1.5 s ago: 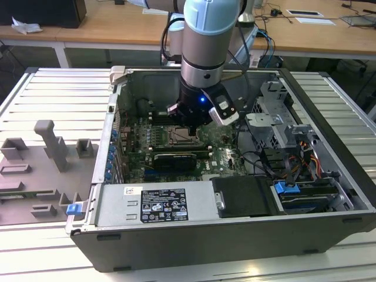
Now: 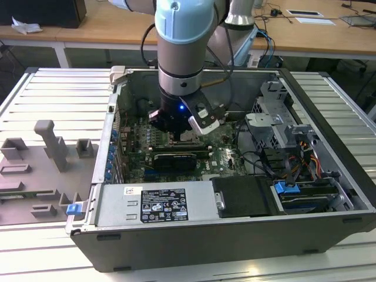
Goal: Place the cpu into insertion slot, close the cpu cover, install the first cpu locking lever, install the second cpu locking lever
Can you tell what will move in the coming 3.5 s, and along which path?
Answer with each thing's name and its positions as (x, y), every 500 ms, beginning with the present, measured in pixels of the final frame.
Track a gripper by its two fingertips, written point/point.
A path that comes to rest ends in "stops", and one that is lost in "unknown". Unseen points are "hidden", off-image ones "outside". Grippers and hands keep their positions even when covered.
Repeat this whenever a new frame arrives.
gripper: (176, 142)/(176, 142) (172, 146)/(172, 146) (171, 147)/(170, 147) (170, 148)/(170, 148) (169, 147)/(169, 147) stops

